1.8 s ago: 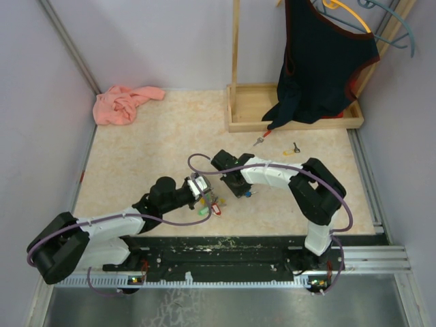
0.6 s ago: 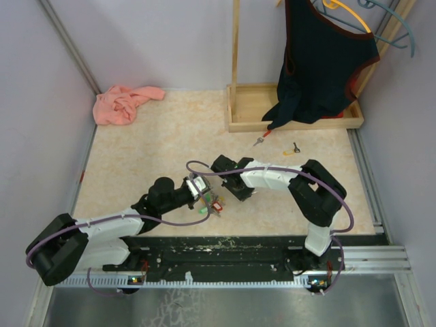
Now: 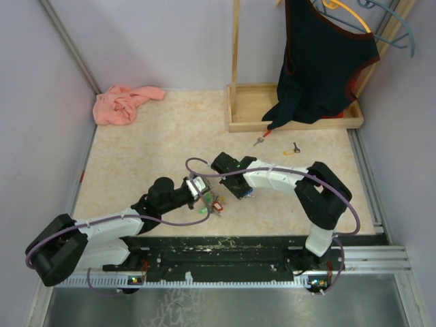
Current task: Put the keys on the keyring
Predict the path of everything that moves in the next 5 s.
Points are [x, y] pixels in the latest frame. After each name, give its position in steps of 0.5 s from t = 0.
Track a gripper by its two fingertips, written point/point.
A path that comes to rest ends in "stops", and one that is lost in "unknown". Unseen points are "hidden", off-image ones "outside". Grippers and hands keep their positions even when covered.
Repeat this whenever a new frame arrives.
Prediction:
key with blue tag: [249, 195] [239, 200] [240, 200] [241, 200] [242, 200] [243, 199] [245, 198] [247, 196] [242, 195] [233, 191] [232, 188]
robot's right gripper: [243, 194]/[243, 193] [240, 193]/[240, 193] [242, 194]/[244, 193] [231, 187]/[251, 175] [238, 195]/[249, 184] [238, 197]/[243, 191] [238, 196]/[241, 193] [241, 193]/[241, 193] [238, 189]/[238, 189] [229, 190]/[229, 189] [228, 183]/[228, 182]

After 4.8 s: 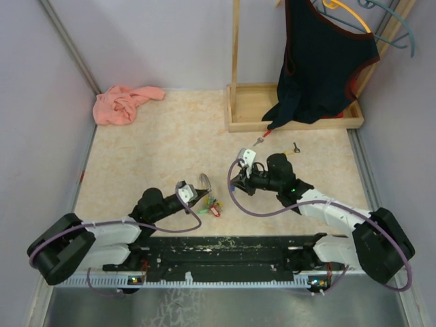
large metal keyring with tagged keys: [211, 196] [214, 199] [216, 202] [216, 202] [216, 202] [216, 202] [216, 202] [215, 201] [213, 199] [208, 195] [206, 193]
key with blue tag: [233, 187] [229, 191] [226, 195] [223, 198] [223, 198] [223, 197] [222, 197] [221, 196] [225, 194] [233, 191] [234, 186]
robot's left gripper: [208, 191]/[208, 191] [209, 190]/[209, 190] [213, 197]/[213, 197] [214, 197]/[214, 197] [214, 198]/[214, 198] [214, 198]/[214, 198] [214, 198]/[214, 198] [214, 197]/[214, 197] [208, 191]/[208, 191] [205, 188]/[205, 188] [204, 186]/[204, 186]
robot's right gripper: [229, 182]/[230, 182] [225, 190]/[225, 189] [222, 194]/[222, 194] [220, 197]/[220, 196] [219, 197]/[219, 196] [219, 197]/[219, 197] [216, 195]/[216, 195] [216, 196]/[216, 195] [227, 192]/[228, 192] [234, 187]/[235, 187] [229, 175]/[229, 175]

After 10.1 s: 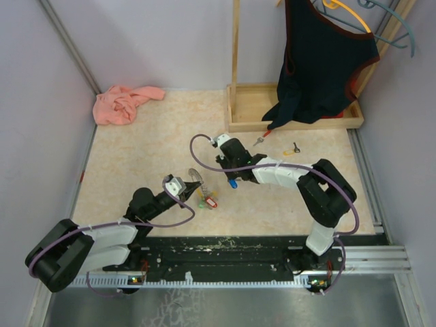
large metal keyring with tagged keys: [203, 189] [203, 189] [204, 189] [204, 189] [204, 189] [204, 189] [204, 189] [204, 190] [205, 192] [207, 195] [210, 197]
key with blue tag: [234, 183] [234, 183] [233, 184] [231, 183] [231, 183] [230, 184] [230, 184] [231, 185] [230, 183] [226, 180] [221, 188]
robot's left gripper: [201, 183]/[201, 183] [201, 183]/[201, 183] [201, 183]/[201, 183] [201, 183]/[201, 183] [201, 184]/[201, 184] [201, 184]/[201, 184] [201, 184]/[201, 184] [201, 185]/[201, 185] [203, 186]/[203, 186] [204, 188]/[204, 188] [207, 191]/[207, 191]
robot's right gripper: [227, 173]/[229, 171] [228, 176]/[234, 173] [228, 179]/[233, 177] [227, 178]/[231, 177] [226, 177]/[229, 176] [226, 175]/[229, 174] [225, 178]/[228, 178] [226, 180]/[227, 180] [226, 173]/[226, 173] [223, 178]/[223, 178] [217, 183]/[217, 183]

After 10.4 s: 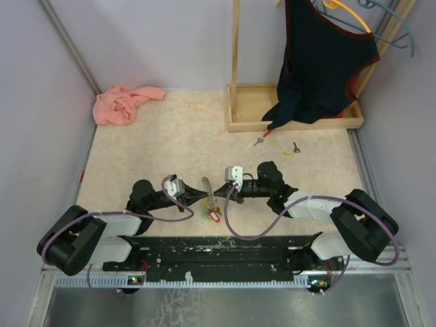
large metal keyring with tagged keys: [211, 200] [211, 200] [211, 198] [209, 194] [205, 191] stops
key with blue tag: [216, 197] [216, 196] [216, 194] [224, 194] [238, 198] hidden hidden hidden [240, 181] stops
robot's left gripper: [208, 194]/[208, 194] [209, 195]/[209, 195] [209, 193]/[209, 193] [205, 187]/[205, 187] [203, 185]/[203, 185] stops
robot's right gripper: [213, 194]/[213, 193] [212, 193]/[212, 192] [210, 191]/[210, 191] [220, 183]/[220, 183] [239, 190]/[239, 189] [237, 176]/[237, 176] [232, 172]/[238, 171] [231, 164]/[243, 159] [238, 171]/[243, 169] [237, 174]/[241, 172] [235, 177]/[238, 175]

